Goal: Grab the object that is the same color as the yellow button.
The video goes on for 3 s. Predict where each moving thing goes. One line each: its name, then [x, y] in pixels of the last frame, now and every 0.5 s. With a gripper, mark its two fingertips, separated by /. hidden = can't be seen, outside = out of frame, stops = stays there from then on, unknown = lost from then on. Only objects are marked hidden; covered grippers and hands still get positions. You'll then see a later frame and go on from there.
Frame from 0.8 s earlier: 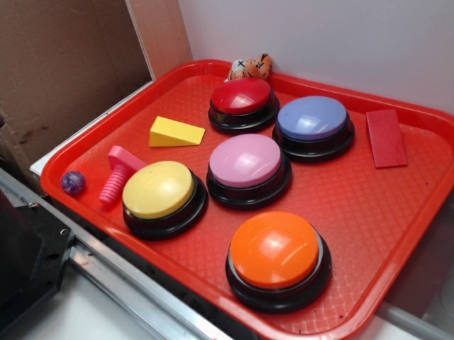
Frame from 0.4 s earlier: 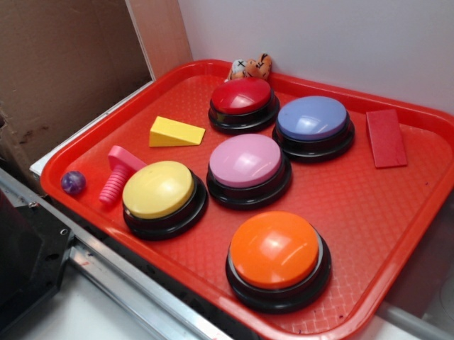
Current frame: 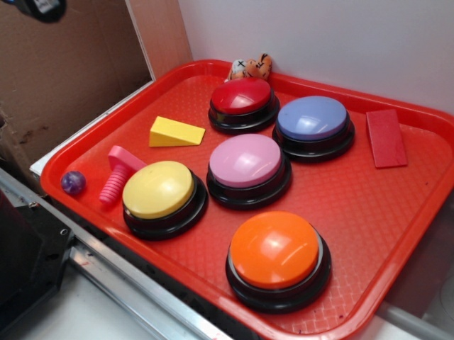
yellow wedge block: [175, 133] [175, 133] [175, 133] [175, 133] [175, 133] [170, 128] [167, 125]
robot's right gripper: [31, 5]/[61, 19] [109, 41]/[123, 63] [145, 69]/[147, 95] [164, 105]/[160, 134] [171, 120]/[166, 146] [174, 126]/[169, 147] [143, 94]/[146, 110]

